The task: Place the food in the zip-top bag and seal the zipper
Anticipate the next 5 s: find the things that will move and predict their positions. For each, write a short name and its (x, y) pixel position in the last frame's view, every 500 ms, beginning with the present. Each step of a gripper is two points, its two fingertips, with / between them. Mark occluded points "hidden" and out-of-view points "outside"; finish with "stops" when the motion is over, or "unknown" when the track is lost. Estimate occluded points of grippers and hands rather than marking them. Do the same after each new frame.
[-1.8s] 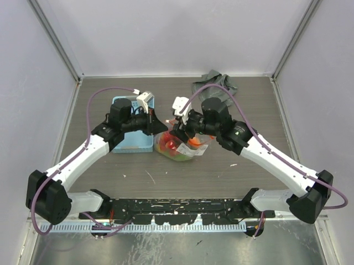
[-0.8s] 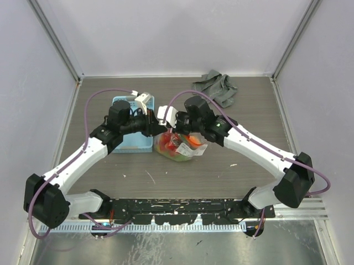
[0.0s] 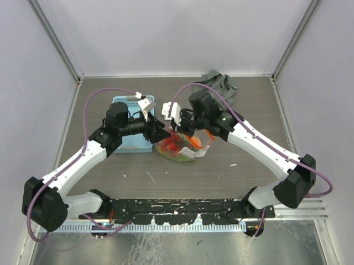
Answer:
robot's left gripper: (166, 127)/(171, 134) (172, 128)/(173, 133) (173, 133)/(173, 133) (173, 133)/(173, 133) (172, 132)/(173, 132) (172, 130)/(172, 131) (172, 130)/(172, 130) (171, 126)/(174, 134) (177, 130)/(178, 133) (178, 130)/(178, 130) (177, 127)/(177, 128)
robot's right gripper: (174, 130)/(174, 129) (174, 132)/(174, 131) (175, 133)/(175, 128) (171, 133)/(172, 125) (169, 133)/(170, 127) (171, 130)/(171, 127) (176, 129)/(176, 126) (175, 128)/(175, 125) (174, 129)/(175, 127) (177, 128)/(178, 125) (181, 128)/(182, 126)

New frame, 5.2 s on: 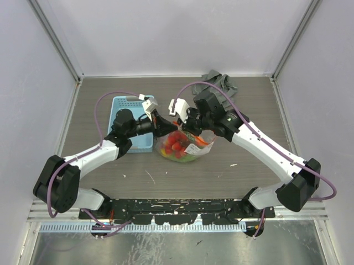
clear zip-top bag of fruit: (184, 143) (185, 141) (189, 142) (191, 142) (192, 141) (193, 141) (192, 139) (192, 138) (194, 138) (198, 141) (198, 141)
robot's left gripper: (177, 126)/(177, 127) (171, 123)/(172, 123) (168, 122)/(172, 129) (179, 122)/(181, 132) (182, 128)/(182, 129) (177, 124)/(178, 124) (173, 121)/(173, 121) (170, 118)/(170, 119) (167, 116)/(168, 116) (166, 111)/(171, 115) (176, 118)/(181, 132)
robot's right gripper: (184, 129)/(185, 126) (189, 130)/(190, 128) (191, 131)/(192, 129) (189, 131)/(190, 129) (190, 131)/(191, 129) (192, 130)/(193, 128) (200, 132)/(202, 130) (209, 134)/(210, 132) (216, 136)/(218, 135) (220, 139)/(222, 137) (218, 140)/(220, 138)

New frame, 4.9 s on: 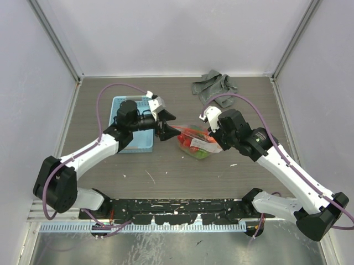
clear zip-top bag of fruit: (198, 141) (198, 141) (198, 142) (198, 142) (195, 138) (197, 131) (200, 123) (196, 132) (193, 141) (193, 144) (193, 144)
robot's left gripper: (176, 118)/(181, 132) (191, 125)/(192, 140) (195, 135)/(195, 138) (193, 132)/(193, 133) (187, 125)/(187, 126) (190, 114)/(190, 114) (190, 107)/(191, 108) (184, 145)/(184, 146) (178, 153)/(182, 160) (139, 135)/(158, 144) (111, 144)/(130, 144)
robot's right gripper: (218, 140)/(220, 138) (217, 140)/(219, 138) (217, 140)/(219, 139) (217, 139)/(219, 137) (222, 139)/(224, 137) (219, 132)/(221, 130) (221, 115)/(223, 114) (209, 145)/(211, 144) (207, 154)/(213, 151) (223, 140)/(239, 139) (238, 140)/(257, 148)

